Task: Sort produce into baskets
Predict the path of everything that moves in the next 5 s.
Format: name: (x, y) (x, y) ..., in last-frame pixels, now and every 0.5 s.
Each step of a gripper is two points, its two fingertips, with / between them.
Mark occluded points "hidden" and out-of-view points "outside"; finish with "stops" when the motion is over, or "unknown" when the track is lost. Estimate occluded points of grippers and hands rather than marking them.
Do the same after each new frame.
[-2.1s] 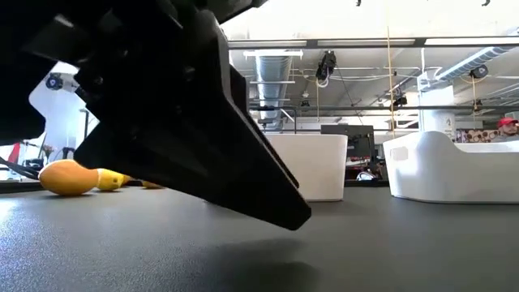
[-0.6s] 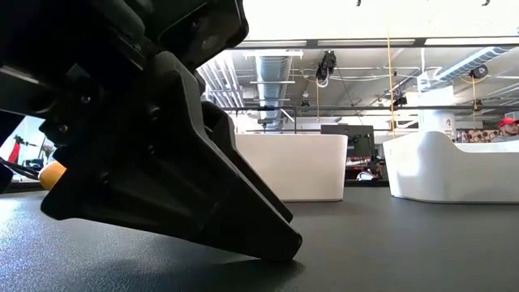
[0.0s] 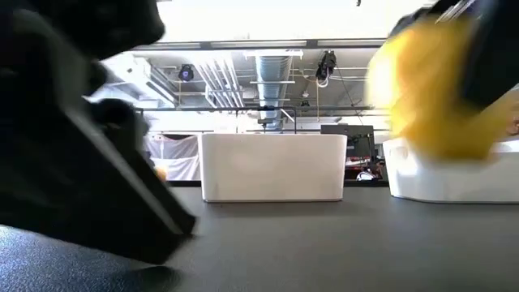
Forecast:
large yellow lemon: (442, 91) (282, 164) (288, 184) (278, 187) (256, 190) (234, 192) (171, 152) (88, 97) hidden hidden hidden
left gripper: (169, 256)/(191, 225) (92, 241)/(135, 221) (101, 235)/(143, 216) (184, 233)/(197, 209) (239, 221)/(231, 200) (284, 207)/(258, 190) (234, 170)/(215, 153) (152, 125)/(136, 104) outside outside outside
right gripper: (470, 105)/(414, 85) (290, 179)/(287, 157) (309, 156)/(299, 152) (375, 184)/(343, 172) (345, 186)/(325, 174) (291, 177)/(291, 170) (277, 158)/(282, 154) (268, 141)/(275, 140) (251, 143)/(267, 140) (251, 143)/(265, 140) (247, 143)/(263, 140)

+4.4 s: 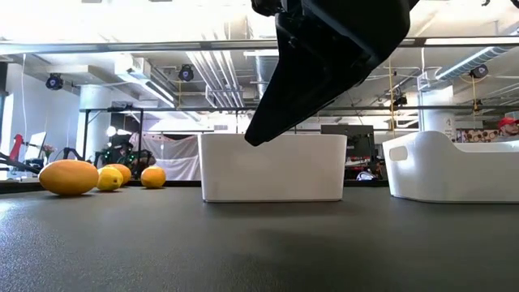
oval orange mango: (68, 178) (68, 178) (68, 178) (68, 178) (68, 178) (68, 178) (66, 177) (64, 177) (55, 120) hidden hidden
left gripper: outside outside outside outside (52, 127)/(66, 131) (76, 164)/(84, 167) (71, 183)/(80, 179) (63, 194)/(76, 186) (51, 138)/(66, 127) outside outside
right gripper: (251, 143)/(266, 140) (248, 143)/(263, 140) (244, 143)/(261, 140) (244, 144)/(261, 141) (263, 143)/(278, 144) (290, 154)/(298, 153) (313, 181)/(316, 175) (320, 191)/(321, 181) (322, 193)/(319, 175) (312, 192)/(309, 177) (299, 190)/(298, 182)

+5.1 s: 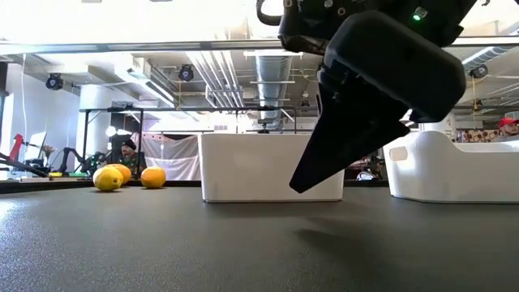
yellow lemon: (108, 179) (108, 179) (108, 179) (108, 179) (109, 179) (110, 179) (105, 168) (74, 110) (44, 52) (19, 6) hidden
left gripper: outside outside outside (96, 137)/(129, 144) (95, 155)/(129, 158) (94, 173)/(130, 172) (88, 177)/(125, 171) (65, 125)/(99, 116) (43, 73)/(73, 61) (24, 31)/(52, 16) outside
right gripper: (297, 190)/(295, 183) (302, 192)/(300, 185) (307, 194)/(305, 187) (311, 196)/(310, 189) (321, 206)/(319, 192) (330, 215)/(328, 195) (334, 222)/(332, 197) (319, 217)/(317, 199) (303, 212)/(302, 201) (290, 208)/(288, 202) (283, 206)/(282, 200)

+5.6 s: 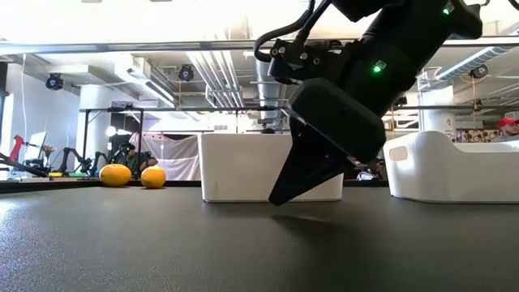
round orange fruit: (153, 177) (153, 177) (153, 177) (153, 177) (153, 177) (160, 177) (180, 168) (197, 147) (172, 72) (41, 2) hidden
left gripper: outside outside (135, 84)/(126, 79) (138, 128)/(155, 135) (133, 161)/(157, 164) (144, 176)/(171, 178) (166, 169)/(189, 173) (188, 151)/(201, 155) (170, 87)/(162, 80) (24, 21)/(45, 4) outside
right gripper: (275, 203)/(274, 198) (281, 207)/(280, 201) (288, 211)/(286, 204) (293, 213)/(290, 206) (298, 213)/(295, 207) (323, 205)/(324, 183) (321, 202)/(321, 189) (321, 194)/(320, 189) (317, 169)/(313, 164) (287, 142)/(273, 137) (321, 152)/(292, 152)

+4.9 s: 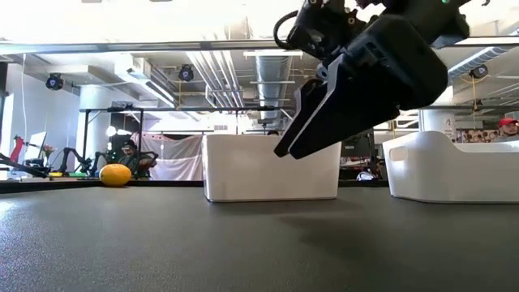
left gripper: outside outside outside (79, 71)/(100, 75) (98, 122)/(117, 135) (110, 158)/(130, 170) (118, 155)/(135, 166) (118, 163)/(134, 174) (113, 162)/(127, 173) (111, 168)/(126, 179) (108, 170)/(121, 182)
right gripper: (295, 157)/(279, 154) (425, 135)/(344, 145) (476, 131)/(373, 142) (418, 88)/(339, 111) (367, 125)/(315, 122) (312, 157)/(286, 141) (272, 154)/(260, 146) (264, 155)/(256, 147) (266, 160)/(258, 151) (272, 166)/(264, 157) (274, 169)/(266, 159)

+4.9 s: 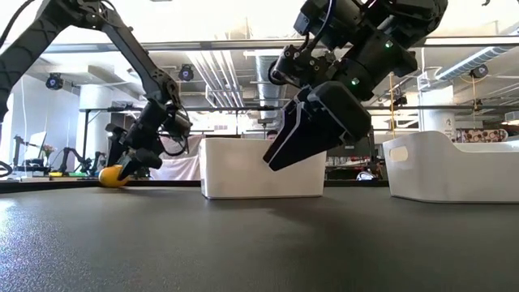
oval orange fruit: (114, 176) (125, 175) (128, 176) (144, 131) (77, 80) hidden hidden hidden hidden hidden hidden
white plastic basket: (263, 168) (263, 168) (263, 168) (263, 168) (263, 168) (266, 162) (269, 160) (272, 164) (274, 168) stops
left gripper: (107, 169)/(119, 180) (114, 173)/(126, 187) (117, 174)/(129, 187) (131, 130)/(145, 143) (68, 83)/(71, 80) outside outside outside outside (191, 106)/(185, 104) (193, 61)/(187, 60)
right gripper: (274, 169)/(266, 159) (274, 168)/(267, 159) (274, 168)/(267, 159) (274, 168)/(267, 159) (273, 166)/(265, 158) (291, 170)/(277, 170) (308, 156)/(290, 158) (316, 127)/(300, 126) (323, 98)/(309, 94) (305, 112)/(297, 110) (337, 85)/(333, 83)

